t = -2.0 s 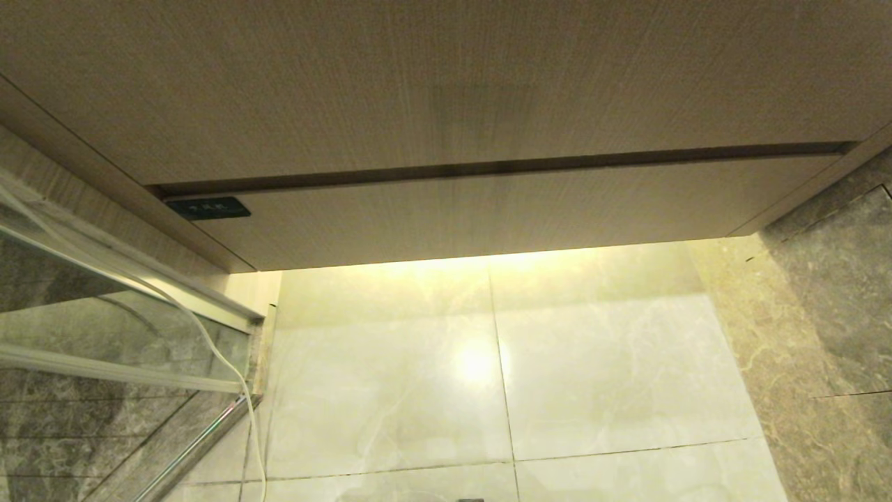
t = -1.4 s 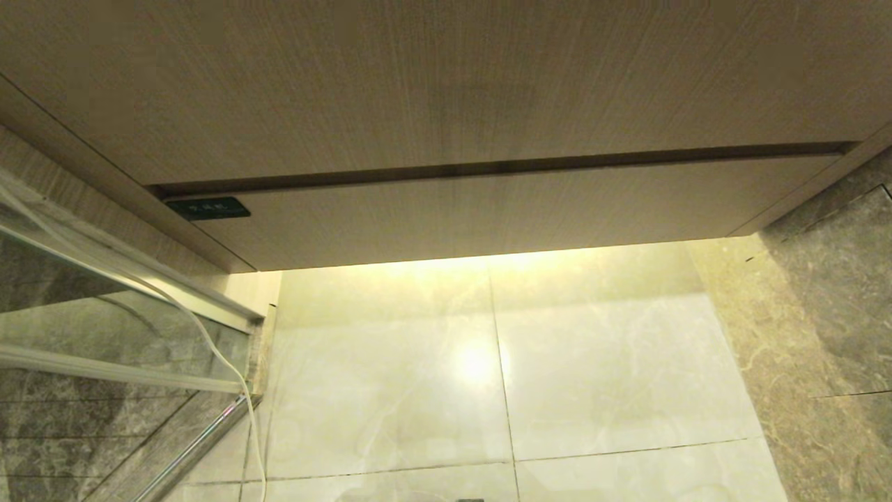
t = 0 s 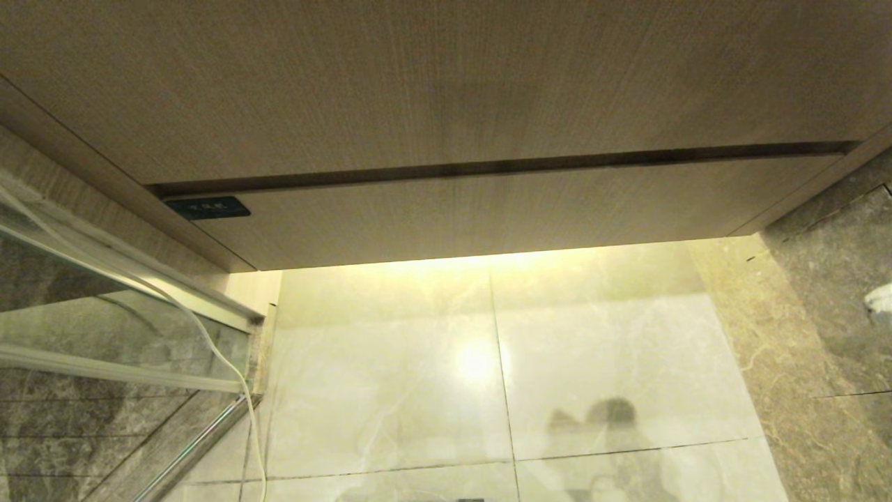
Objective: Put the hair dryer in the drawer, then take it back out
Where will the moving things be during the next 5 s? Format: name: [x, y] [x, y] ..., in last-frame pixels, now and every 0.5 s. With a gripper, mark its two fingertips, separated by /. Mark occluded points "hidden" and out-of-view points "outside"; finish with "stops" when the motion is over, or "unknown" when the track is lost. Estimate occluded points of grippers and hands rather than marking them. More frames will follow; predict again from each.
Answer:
robot's right gripper: [868, 305]/[865, 302] [765, 302]/[765, 298] [633, 238]/[633, 235] [585, 261]/[583, 218] [562, 222]/[566, 153] [589, 261]/[578, 184] [577, 271]/[567, 189] [548, 254]/[549, 175] [542, 240]/[551, 166] [537, 236]/[551, 165] [529, 242]/[545, 175]

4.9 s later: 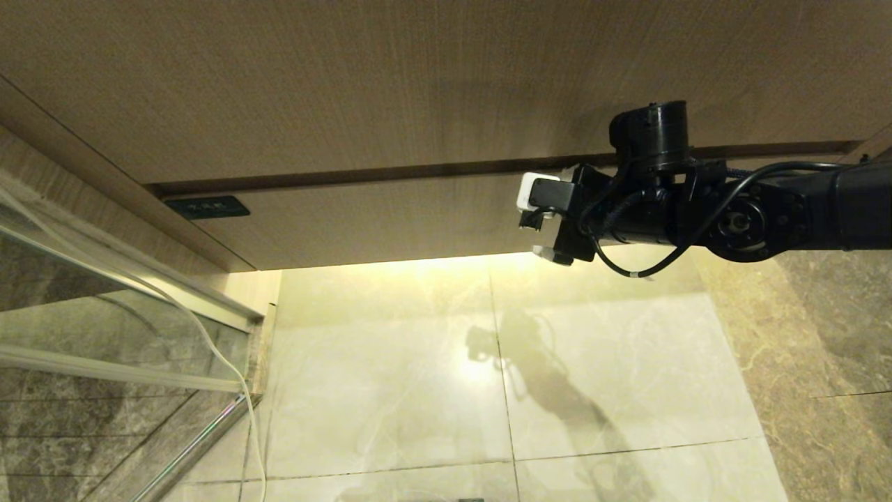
wooden drawer: [499, 209] [499, 209] [499, 209] [499, 209] [499, 209] [499, 209] [499, 209] [499, 211] [500, 222] [502, 237] [503, 258]
robot's right gripper: [531, 245]/[546, 177] [530, 247]/[548, 181] [541, 262]/[555, 193] [544, 252]/[561, 182] [537, 227]/[560, 156] [527, 226]/[549, 157] [513, 224]/[535, 159] [516, 248]/[533, 186] [535, 263]/[550, 202] [546, 267]/[562, 207] [575, 320]/[585, 256]

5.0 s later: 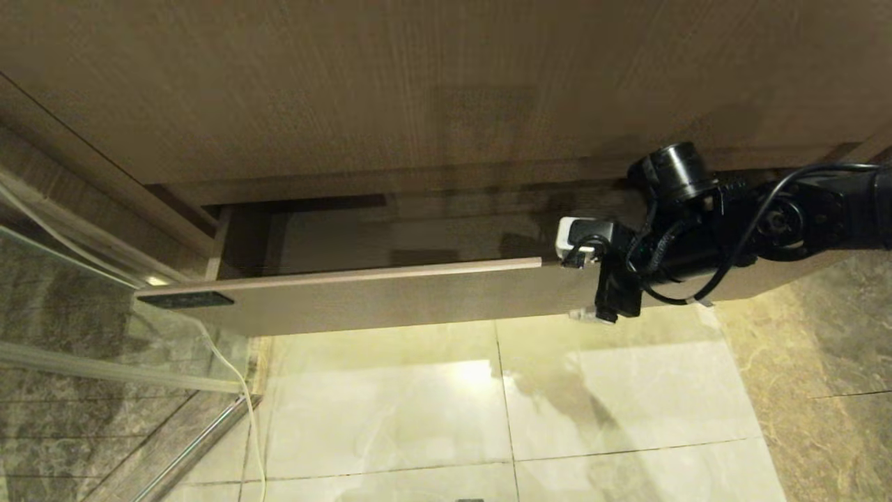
wooden drawer: [503, 258] [507, 284] [509, 298] [511, 312] [512, 321] stops
robot's right gripper: [575, 320]/[585, 256] [613, 356]/[616, 282] [701, 423]/[695, 325] [750, 436]/[752, 325] [745, 378]/[759, 284] [751, 306]/[753, 299] [840, 302]/[842, 300] [870, 341]/[872, 340] outside outside outside

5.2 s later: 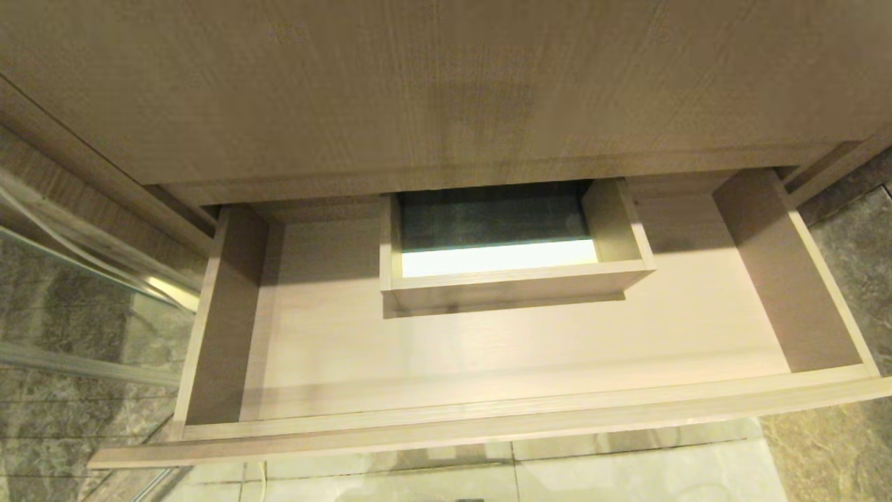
wooden drawer: [513, 322] [513, 322] [522, 322] [539, 323] [539, 323] [527, 318] [515, 312] [509, 310] [509, 310] [511, 310] [550, 314]

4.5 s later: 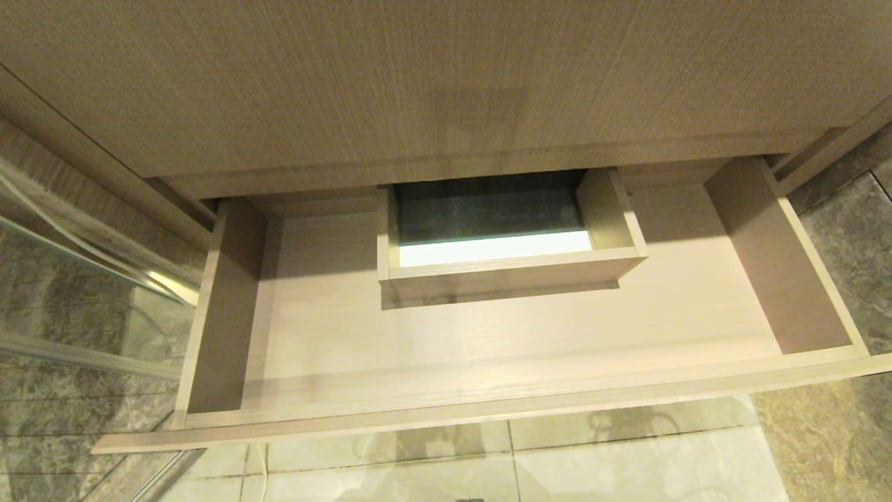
wooden drawer: [509, 310] [547, 314] [585, 318] [619, 325] [619, 325] [618, 328] [613, 345] [608, 358] [601, 365] [595, 372] [590, 374]

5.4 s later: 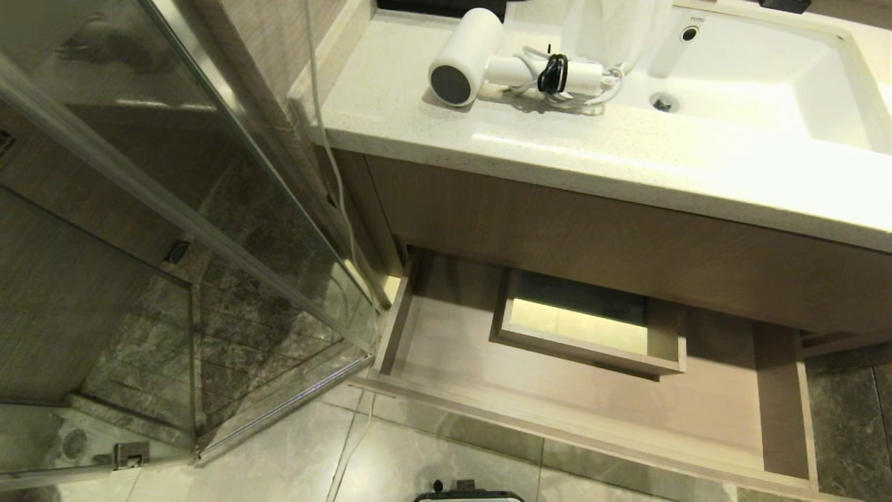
wooden drawer: [590, 374] [592, 387] [595, 414] [603, 446] [618, 458] [634, 465] [651, 473] stops

